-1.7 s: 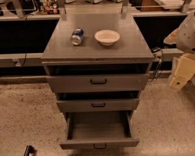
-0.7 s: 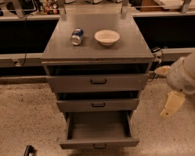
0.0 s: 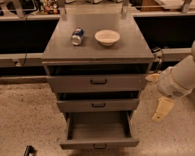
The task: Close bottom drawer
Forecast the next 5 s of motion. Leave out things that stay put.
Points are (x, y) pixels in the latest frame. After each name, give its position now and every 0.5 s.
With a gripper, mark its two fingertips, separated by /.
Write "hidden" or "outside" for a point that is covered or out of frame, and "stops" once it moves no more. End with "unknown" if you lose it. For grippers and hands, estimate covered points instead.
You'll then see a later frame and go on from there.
robot gripper: (146, 78)/(155, 120) (132, 94)/(136, 134) (125, 106)/(128, 143) (121, 115)/(124, 149) (116, 124)/(120, 155) (113, 128)/(119, 155) (110, 130)/(114, 155) (109, 134)/(112, 155) (110, 136)/(111, 155) (111, 139)/(109, 155) (112, 145)/(110, 154)

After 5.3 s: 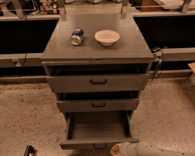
grey drawer with black handle: (99, 130) (99, 130) (99, 130) (99, 130) (99, 130) (99, 129) (99, 128) (99, 125) (99, 121) (98, 118) (98, 117)
robot gripper: (111, 151)/(111, 152) (113, 150)/(113, 151) (115, 147)/(115, 149) (115, 149)/(115, 151) (114, 150)/(114, 152) (113, 149)/(113, 151) (112, 144)/(112, 146) (111, 140)/(111, 141) (110, 135)/(110, 136) (110, 130)/(109, 132) (111, 127)/(110, 128)

